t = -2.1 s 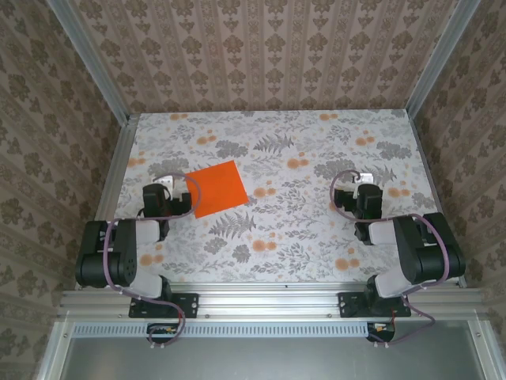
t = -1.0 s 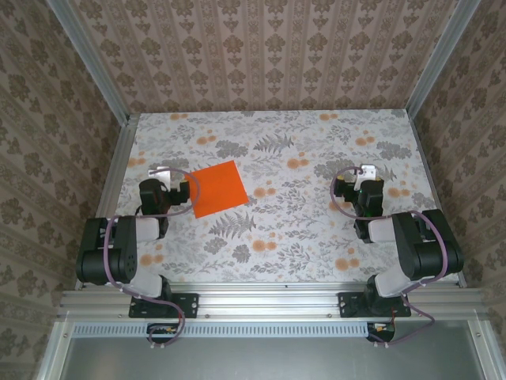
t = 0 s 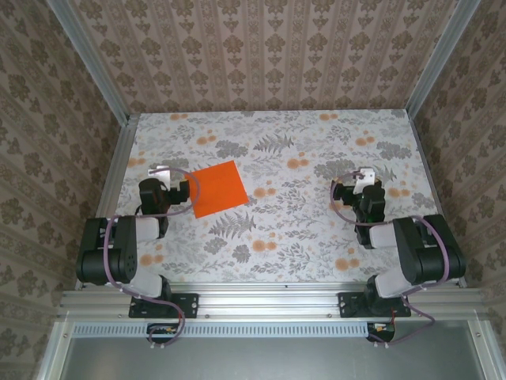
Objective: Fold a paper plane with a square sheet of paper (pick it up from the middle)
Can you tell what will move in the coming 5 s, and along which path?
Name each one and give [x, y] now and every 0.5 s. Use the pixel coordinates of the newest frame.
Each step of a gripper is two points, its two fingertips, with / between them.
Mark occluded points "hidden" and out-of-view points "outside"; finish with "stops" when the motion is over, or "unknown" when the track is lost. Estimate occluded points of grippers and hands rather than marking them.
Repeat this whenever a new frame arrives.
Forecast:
orange square paper sheet: [216, 188] [216, 188] [216, 188] [216, 188] [216, 188] [244, 196] [272, 203] [291, 203] stops
robot's left gripper: [154, 181]/[181, 181] [154, 181]/[181, 180] [145, 162]/[174, 164] [138, 173]/[168, 168] [138, 196]/[162, 181] [145, 201]/[168, 186] [179, 210]/[201, 201] [191, 211]/[216, 205] [183, 203]/[208, 197] [187, 206]/[213, 202] [191, 203]/[216, 199]
robot's right gripper: [338, 179]/[365, 178] [334, 157]/[359, 162] [299, 177]/[316, 183] [260, 192]/[277, 192] [213, 197]/[228, 196] [215, 199]/[230, 198] [266, 215]/[282, 213] [285, 207]/[304, 205] [277, 205]/[299, 200] [275, 209]/[299, 202] [275, 214]/[297, 209]

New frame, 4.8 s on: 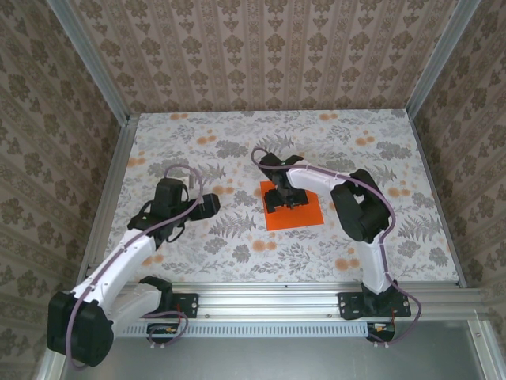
orange square paper sheet: [292, 203] [292, 205] [292, 208] [292, 209] [292, 209] [292, 209] [292, 209] [292, 208] [276, 204] [270, 210] [272, 216]
robot's left gripper: [189, 205]/[214, 201] [204, 202]/[229, 199] [225, 203]/[250, 203] [223, 202]/[248, 202] [223, 202]/[248, 202] [223, 200]/[249, 201] [223, 200]/[249, 200] [224, 198]/[249, 199] [217, 193]/[244, 192] [217, 189]/[244, 189] [225, 187]/[250, 186]
robot's right gripper: [275, 211]/[297, 206] [277, 216]/[300, 211] [278, 210]/[303, 204] [278, 213]/[302, 207] [278, 213]/[301, 208] [277, 212]/[302, 207] [277, 212]/[301, 207] [280, 210]/[299, 207] [275, 199]/[286, 199] [264, 205]/[274, 207] [274, 212]/[286, 216]

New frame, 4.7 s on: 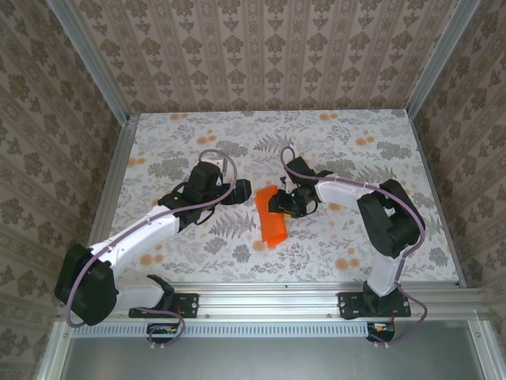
robot's left gripper: [220, 187]/[246, 186] [228, 190]/[253, 188] [232, 193]/[256, 192] [232, 194]/[257, 193] [234, 193]/[258, 193] [235, 195]/[259, 194] [233, 194]/[257, 193] [237, 199]/[256, 198] [243, 201]/[256, 199] stops
robot's right gripper: [270, 212]/[280, 214] [273, 212]/[287, 216] [281, 214]/[293, 217] [278, 217]/[289, 221] [280, 215]/[288, 220] [281, 215]/[289, 220] [281, 214]/[289, 220] [278, 215]/[288, 220] stops

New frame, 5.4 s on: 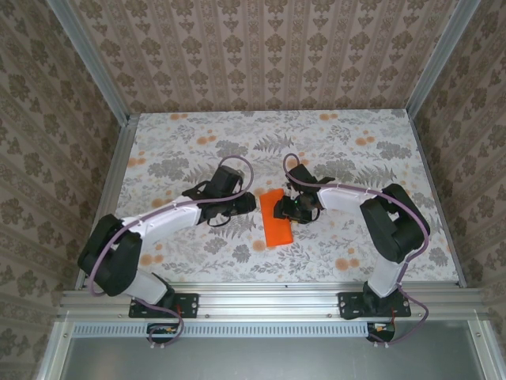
robot's left gripper: [247, 205]/[253, 203] [249, 208]/[255, 207] [248, 204]/[254, 203] [252, 208]/[257, 207] [264, 214]/[264, 214] [266, 216]/[266, 216] stops
robot's right gripper: [277, 217]/[289, 220] [277, 217]/[289, 220] [277, 217]/[289, 220] [277, 217]/[289, 220] [277, 218]/[289, 220] [277, 218]/[289, 220] [276, 218]/[289, 220] [283, 205]/[293, 207] [278, 214]/[281, 215] [282, 218]/[285, 219] [281, 223]/[285, 224]

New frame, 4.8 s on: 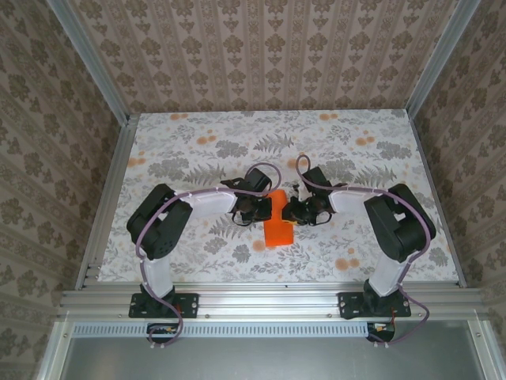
robot's right gripper: [282, 219]/[285, 221] [283, 227]/[286, 229] [282, 231]/[285, 233] [282, 235]/[286, 237] [282, 239]/[285, 241] [283, 243]/[286, 244] [280, 211]/[283, 213] [279, 211]/[282, 212] [278, 206]/[281, 207] [277, 198]/[281, 200] [279, 197]/[282, 199]

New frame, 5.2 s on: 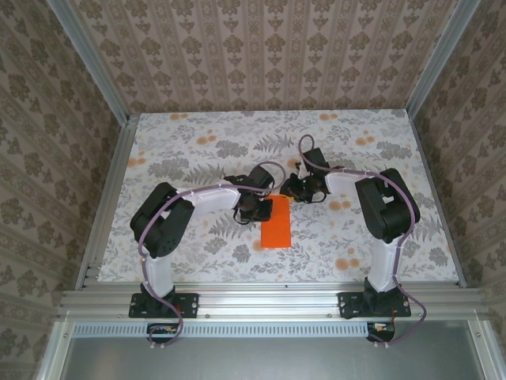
robot's left gripper: [264, 219]/[264, 219] [264, 219]/[264, 219] [264, 219]/[264, 219] [263, 195]/[267, 195] [267, 203]/[267, 203] stops
robot's right gripper: [281, 194]/[284, 196] [280, 193]/[283, 195] [280, 193]/[282, 195] [288, 185]/[291, 187] [283, 199]/[284, 200] [281, 199]/[283, 200] [282, 194]/[283, 195] [282, 195]/[284, 196] [282, 194]/[283, 195] [281, 191]/[283, 192] [282, 202]/[284, 204]

